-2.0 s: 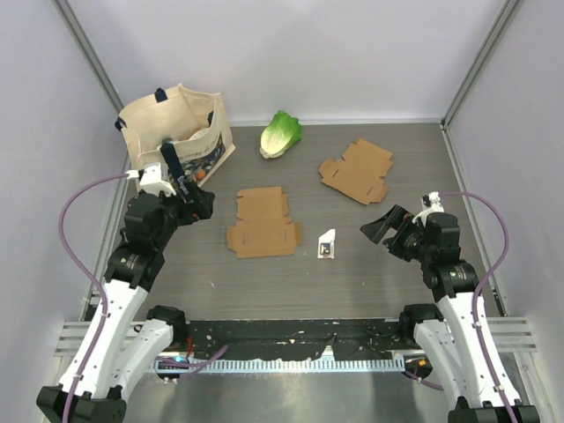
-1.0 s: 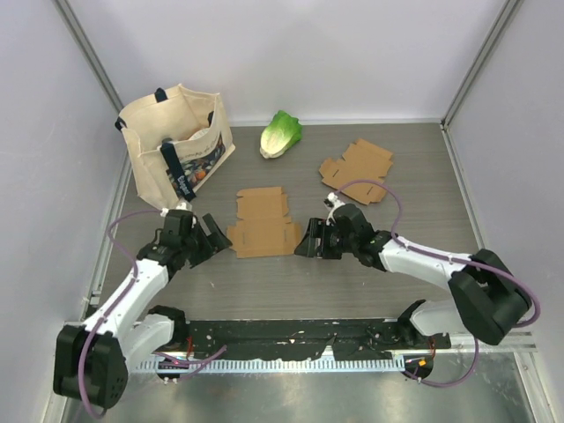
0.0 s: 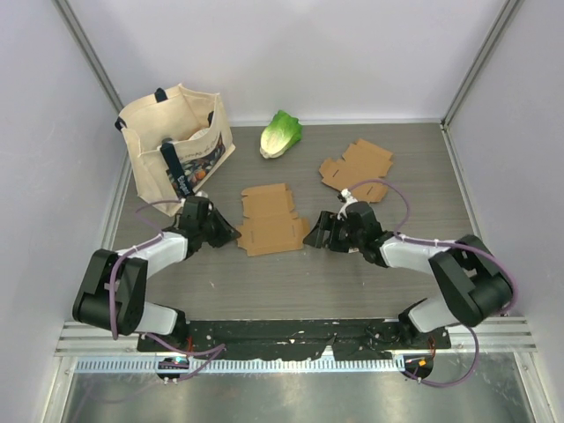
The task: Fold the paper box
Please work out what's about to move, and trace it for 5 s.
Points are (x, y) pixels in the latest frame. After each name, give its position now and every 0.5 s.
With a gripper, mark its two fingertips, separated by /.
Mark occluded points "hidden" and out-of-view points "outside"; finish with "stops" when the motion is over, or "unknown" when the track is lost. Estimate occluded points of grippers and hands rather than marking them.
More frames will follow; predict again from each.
brown cardboard box blank: (271, 222) (270, 222) (269, 220) (260, 233) (254, 245) (252, 252) (252, 259) (259, 257) (268, 243) (272, 248) (276, 252)
robot's left gripper: (238, 235)/(240, 234) (231, 242)/(246, 231) (238, 212)/(258, 206) (252, 208)/(271, 212) (288, 194)/(294, 206) (285, 223)/(287, 231) (278, 226)/(278, 226) (273, 215)/(273, 215) (276, 208)/(276, 208) (275, 206)/(275, 206) (263, 210)/(264, 210)
robot's right gripper: (304, 241)/(322, 245) (303, 230)/(309, 231) (302, 220)/(313, 220) (298, 219)/(298, 219) (291, 228)/(291, 228) (292, 233)/(292, 233) (293, 228)/(299, 222) (297, 240)/(300, 230) (300, 235)/(304, 224) (302, 237)/(304, 227) (291, 236)/(291, 235)

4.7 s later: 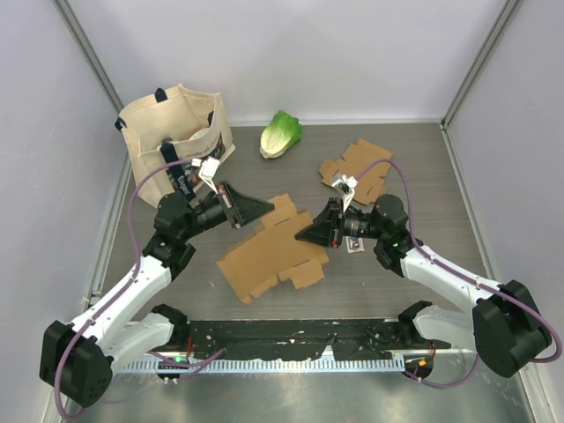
brown cardboard box blank: (274, 251) (278, 253) (279, 259) (277, 264) (276, 262) (275, 260) (274, 262) (274, 263) (274, 261) stops
robot's left gripper: (273, 205)/(273, 205) (258, 220)/(264, 221) (260, 218)/(269, 219) (285, 213)/(285, 213) (282, 216)/(282, 216) (276, 213)/(281, 213) (278, 211)/(280, 211) (284, 221)/(285, 221) (253, 225)/(254, 225) (247, 233)/(248, 233) (259, 240)/(259, 240)
robot's right gripper: (296, 235)/(297, 233) (292, 240)/(293, 240) (294, 244)/(294, 244) (290, 248)/(290, 248) (289, 246)/(289, 246) stops

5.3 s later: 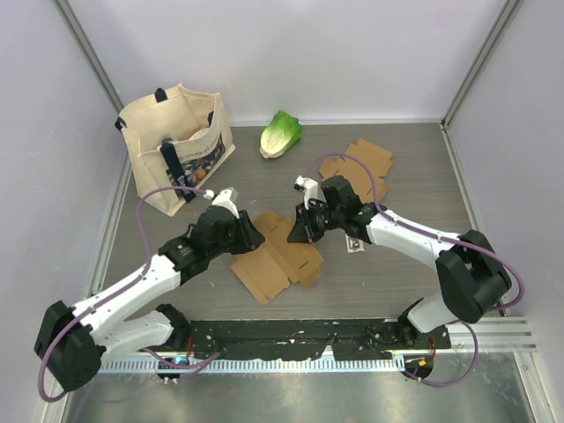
brown cardboard box blank: (276, 256) (284, 260) (284, 263) (283, 263) (285, 263) (282, 257) (279, 251) (278, 249) (280, 244) stops
robot's left gripper: (256, 239)/(264, 237) (267, 213)/(278, 216) (275, 213)/(283, 217) (279, 220)/(284, 224) (277, 219)/(278, 219) (265, 219)/(265, 219) (259, 213)/(259, 213) (255, 212)/(255, 212) (255, 210)/(255, 210) (256, 210)/(256, 210) (251, 212)/(258, 214)
robot's right gripper: (289, 240)/(289, 240) (290, 241)/(290, 240) (290, 243)/(290, 243) (289, 242)/(289, 242) (288, 243)/(289, 241) (293, 204)/(318, 206) (280, 211)/(291, 231) (280, 207)/(285, 226) (280, 206)/(282, 217) (281, 208)/(283, 219) (281, 211)/(281, 211)

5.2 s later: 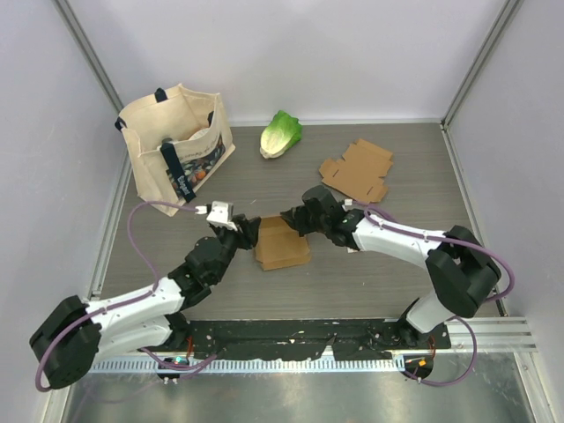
brown cardboard box blank: (282, 241) (287, 248) (289, 246) (286, 233) (289, 235) (292, 237) (293, 239) (293, 240) (293, 240) (293, 240) (289, 243)
robot's left gripper: (245, 214)/(259, 216) (227, 231)/(243, 229) (228, 234)/(237, 232) (227, 229)/(234, 227) (253, 230)/(256, 230) (262, 233)/(269, 233) (261, 237)/(270, 238) (258, 239)/(269, 241) (261, 233)/(270, 236) (262, 224)/(262, 224) (261, 225)/(262, 225)
robot's right gripper: (282, 216)/(282, 216) (282, 217)/(282, 218) (285, 219)/(285, 220) (283, 211)/(283, 211) (283, 212)/(283, 213) (285, 213)/(285, 213) (285, 218)/(285, 218) (288, 221)/(288, 221) (285, 220)/(285, 220) (284, 220)/(284, 220) (284, 224)/(287, 235)

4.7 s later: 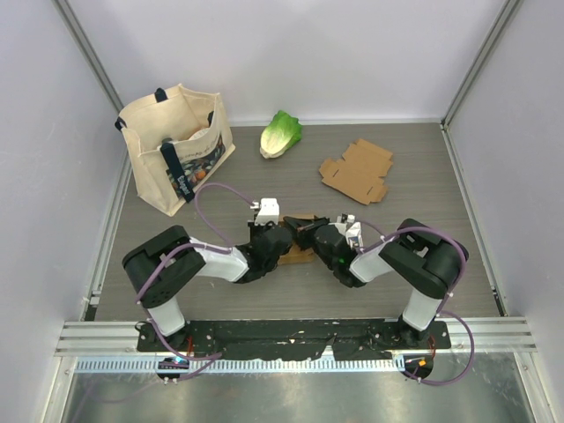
robot's right gripper: (284, 220)/(284, 221) (295, 228)/(307, 238) (316, 227)/(327, 229) (310, 228)/(316, 229) (309, 227)/(310, 227) (310, 229)/(313, 230) (296, 224)/(304, 227) (300, 223)/(308, 228) (313, 240)/(313, 240) (314, 237)/(314, 237) (301, 234)/(301, 235)

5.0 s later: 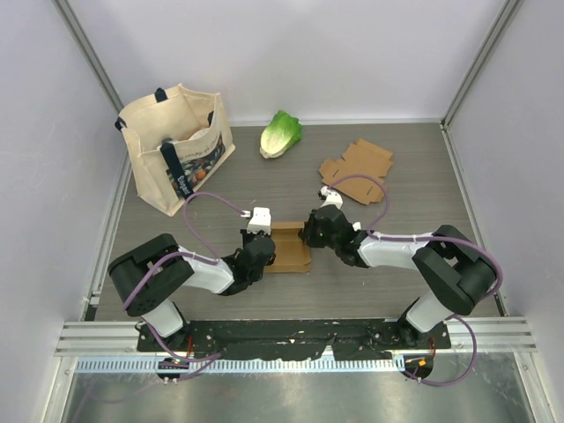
robot's right gripper: (300, 234)/(301, 234) (309, 238)/(311, 238) (318, 236)/(329, 232) (311, 234)/(311, 234) (312, 241)/(314, 241) (316, 231)/(325, 229) (312, 237)/(313, 236) (303, 241)/(307, 241) (329, 215)/(345, 215) (308, 242)/(319, 237) (302, 237)/(315, 230)

